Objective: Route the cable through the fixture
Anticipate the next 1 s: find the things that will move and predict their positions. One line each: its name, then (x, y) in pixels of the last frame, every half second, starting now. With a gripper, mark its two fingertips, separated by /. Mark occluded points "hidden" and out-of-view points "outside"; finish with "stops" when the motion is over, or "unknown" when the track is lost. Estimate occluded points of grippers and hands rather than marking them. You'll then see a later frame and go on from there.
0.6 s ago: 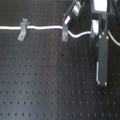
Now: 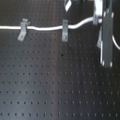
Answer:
white cable: (64, 27) (65, 27) (64, 30)
robot gripper: (95, 24)/(96, 20) (96, 20)/(97, 17) (94, 28)/(95, 24)

